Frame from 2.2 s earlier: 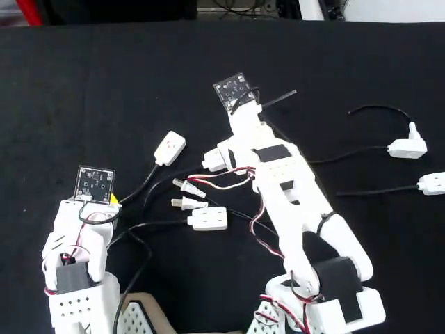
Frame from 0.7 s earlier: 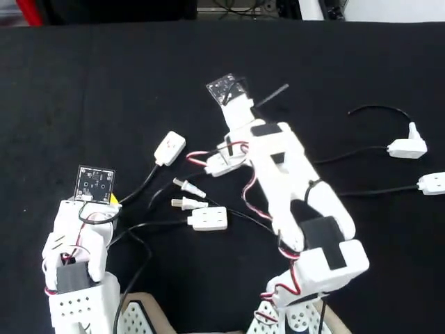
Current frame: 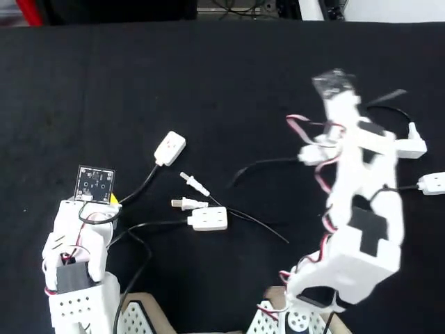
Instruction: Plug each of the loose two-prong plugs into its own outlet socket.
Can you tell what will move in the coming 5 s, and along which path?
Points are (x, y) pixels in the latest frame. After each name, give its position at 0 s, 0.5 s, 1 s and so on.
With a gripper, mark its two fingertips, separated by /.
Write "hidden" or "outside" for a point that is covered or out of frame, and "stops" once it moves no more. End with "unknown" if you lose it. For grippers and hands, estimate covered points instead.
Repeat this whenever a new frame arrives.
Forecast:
white outlet socket with black cord: (318, 153) (394, 162) (395, 166) stops
white outlet socket with inserted plug: (408, 146) (413, 148) hidden (430, 159) stops
white two-prong plug with black cord: (195, 184) (195, 184) (195, 184) (195, 184) (195, 184) (195, 184) hidden (195, 184) (197, 186) (219, 173) (231, 159)
right gripper: (334, 157)/(332, 141) (411, 166)/(413, 151) (405, 156)/(421, 148) (343, 137)/(360, 132) (228, 176)/(237, 163) (197, 190)/(206, 176) (189, 194)/(200, 177) (193, 192)/(201, 180) (197, 192)/(203, 182) (221, 178)/(224, 167) (233, 165)/(236, 152)

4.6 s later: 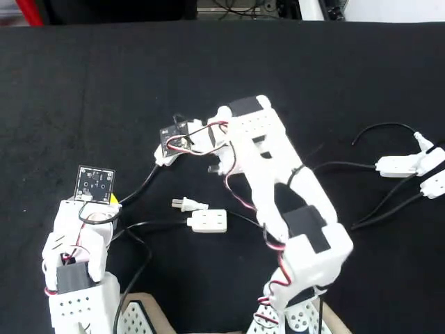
white two-prong plug with black cord: (224, 169) (231, 159) (231, 159) (231, 157) (232, 147) (233, 138) (230, 132) (227, 126) stops
right gripper: (227, 175)/(229, 164) (239, 163)/(244, 150) (265, 160)/(274, 148) (274, 168)/(277, 156) (278, 150)/(280, 141) (283, 132)/(283, 125) (263, 131)/(262, 123) (243, 130)/(242, 121) (241, 128)/(239, 116) stops

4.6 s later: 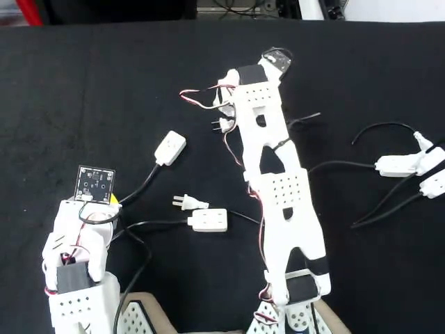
white two-prong plug with black cord: (227, 125) (227, 125) (227, 125) (232, 125) (248, 127) hidden hidden (272, 150) (271, 150) (271, 150) hidden
right gripper: (241, 129)/(239, 116) (242, 129)/(241, 118) (244, 128)/(242, 119) (252, 125)/(250, 118) (268, 122)/(266, 116) (269, 134)/(275, 130) (261, 140)/(267, 135) (265, 147)/(273, 141) (264, 147)/(274, 141) (263, 148)/(276, 140) (262, 144)/(277, 135)

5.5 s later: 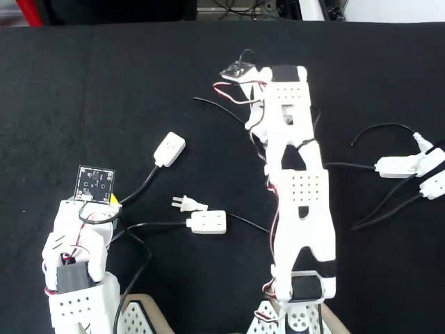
white two-prong plug with black cord: hidden hidden hidden hidden (207, 136) (193, 140) (181, 163) (176, 181) (172, 185) (165, 185) hidden
left gripper: (111, 193)/(105, 193) (111, 193)/(105, 193) (111, 193)/(105, 193) (112, 193)/(104, 192) (118, 193)/(102, 189) (156, 184)/(125, 178) (168, 186)/(134, 176) (171, 196)/(138, 181) (166, 190)/(131, 179) (156, 175)/(120, 173) (151, 170)/(114, 171)
right gripper: (264, 146)/(276, 136) (265, 143)/(274, 135) (253, 136)/(263, 129) (219, 126)/(229, 120) (200, 130)/(212, 127) (187, 134)/(200, 130) (175, 157)/(188, 153) (169, 176)/(183, 171) (164, 182)/(177, 175) (157, 184)/(167, 176) (189, 179)/(197, 170)

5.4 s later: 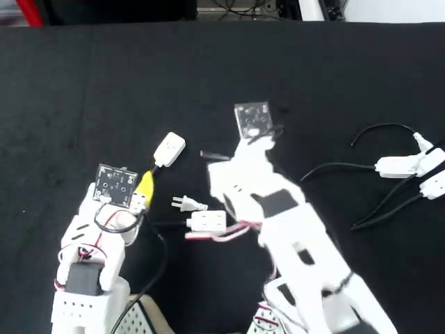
left gripper: (149, 170)/(113, 170) (144, 187)/(113, 179) (138, 203)/(114, 189) (138, 203)/(114, 189) (138, 203)/(114, 189) (137, 202)/(113, 186) (138, 193)/(112, 174) (155, 168)/(131, 155) (174, 161)/(152, 145) (176, 160)/(155, 144) (174, 150)/(154, 141)
right gripper: (235, 170)/(243, 161) (250, 171)/(257, 162) (264, 172)/(270, 162) (263, 174)/(270, 164) (264, 177)/(271, 166) (267, 174)/(273, 164) (278, 160)/(285, 151) (290, 155)/(297, 146) (302, 152)/(309, 144) stops

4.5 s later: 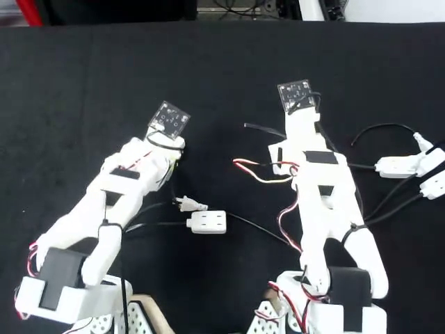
white outlet socket with black cord: (170, 149) (164, 145) (164, 145) (164, 145) (164, 145) (165, 144) (167, 145) (170, 149) (169, 170) (169, 186) hidden
left gripper: (176, 160)/(155, 144) (174, 150)/(154, 141) (178, 153)/(153, 143) (181, 156)/(153, 144) (179, 154)/(152, 142) (177, 147)/(154, 139) (177, 151)/(158, 140) (176, 157)/(160, 145) (174, 179)/(159, 164) (173, 197)/(158, 180) (177, 199)/(161, 183)

